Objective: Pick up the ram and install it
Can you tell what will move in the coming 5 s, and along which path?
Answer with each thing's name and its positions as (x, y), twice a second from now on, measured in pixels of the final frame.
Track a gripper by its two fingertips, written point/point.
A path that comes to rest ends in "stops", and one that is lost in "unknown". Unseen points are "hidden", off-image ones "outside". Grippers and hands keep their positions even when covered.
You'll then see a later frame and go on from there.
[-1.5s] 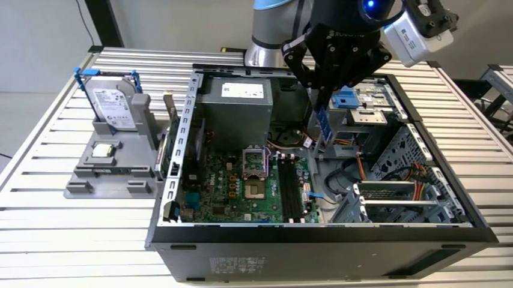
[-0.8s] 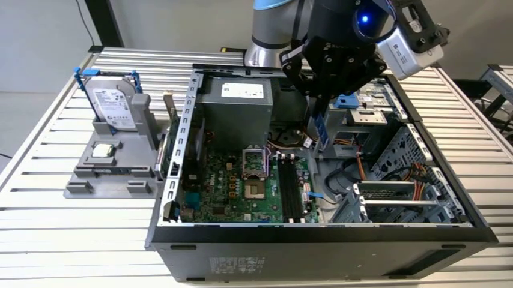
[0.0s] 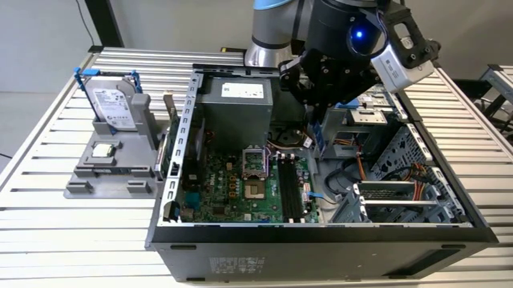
blue RAM stick: (317, 135) (317, 138) (316, 141) (315, 144) (314, 147) (313, 151) (312, 155) (311, 159) (311, 161) stops
gripper: (314, 121)/(314, 121) (313, 125)/(313, 125) (312, 128)/(312, 128) (312, 128)/(312, 128) (311, 132)/(311, 132) (310, 136)/(310, 136) (309, 140)/(309, 140) (308, 143)/(308, 143) (307, 144)/(307, 144) stops

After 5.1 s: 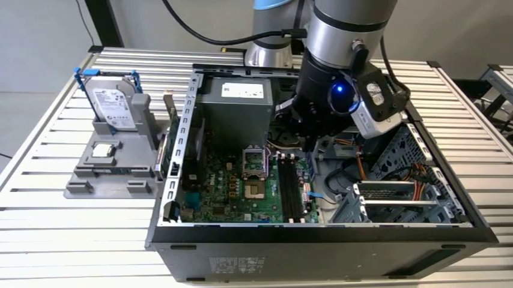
blue RAM stick: (309, 165) (309, 167) (308, 170) (307, 170) (307, 172) (306, 174) (305, 176) (304, 178) (303, 180) (303, 182) (302, 185)
gripper: (306, 148)/(306, 148) (305, 151)/(305, 151) (305, 153)/(305, 153) (304, 154)/(304, 154) (303, 157)/(303, 157) (303, 159)/(303, 159) (302, 160)/(302, 160) (301, 163)/(301, 163) (300, 166)/(300, 166) (301, 169)/(301, 169) (301, 172)/(301, 172)

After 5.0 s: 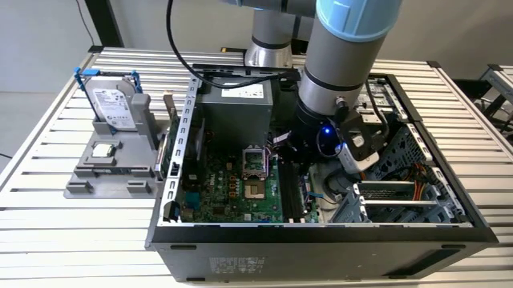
gripper: (301, 172)/(301, 172) (301, 173)/(301, 173) (300, 173)/(300, 173) (300, 175)/(300, 175) (300, 176)/(300, 176) (299, 177)/(299, 177) (299, 178)/(299, 178) (299, 179)/(299, 179) stops

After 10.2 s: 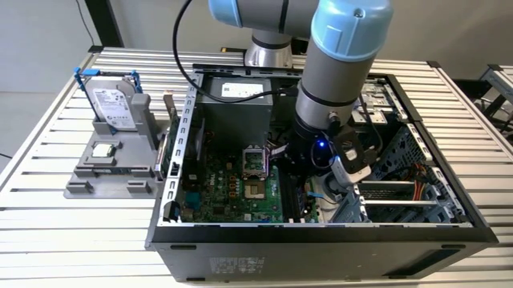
gripper: (298, 184)/(298, 184) (298, 185)/(298, 185) (298, 185)/(298, 185) (321, 182)/(277, 181) (323, 177)/(278, 175) (326, 170)/(280, 169) (327, 169)/(280, 168) (302, 172)/(302, 172) stops

